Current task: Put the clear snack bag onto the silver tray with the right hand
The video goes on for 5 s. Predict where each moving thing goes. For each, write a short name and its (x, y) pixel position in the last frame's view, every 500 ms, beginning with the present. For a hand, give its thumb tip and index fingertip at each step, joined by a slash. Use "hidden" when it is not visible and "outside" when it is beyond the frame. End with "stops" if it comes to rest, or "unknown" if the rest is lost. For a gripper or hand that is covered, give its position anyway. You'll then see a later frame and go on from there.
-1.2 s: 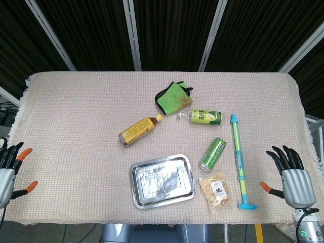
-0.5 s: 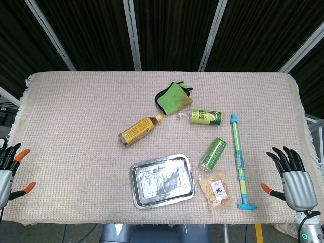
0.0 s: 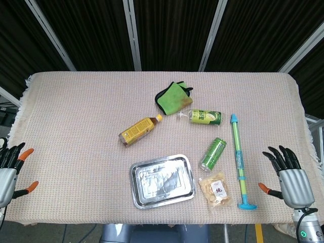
clear snack bag: (215, 190) (215, 190) (215, 190) (215, 190) (216, 192) (218, 193) (204, 192) (178, 191) (160, 186) (153, 185) (153, 185)
right hand: (259, 183)/(263, 152) (239, 195)/(233, 165) (224, 206)/(207, 179) (221, 208)/(201, 182) (221, 208)/(203, 187) (222, 206)/(208, 190) (207, 205)/(194, 191) (181, 204)/(167, 191) (168, 196)/(144, 177) (184, 178)/(167, 152) (228, 169)/(225, 137)

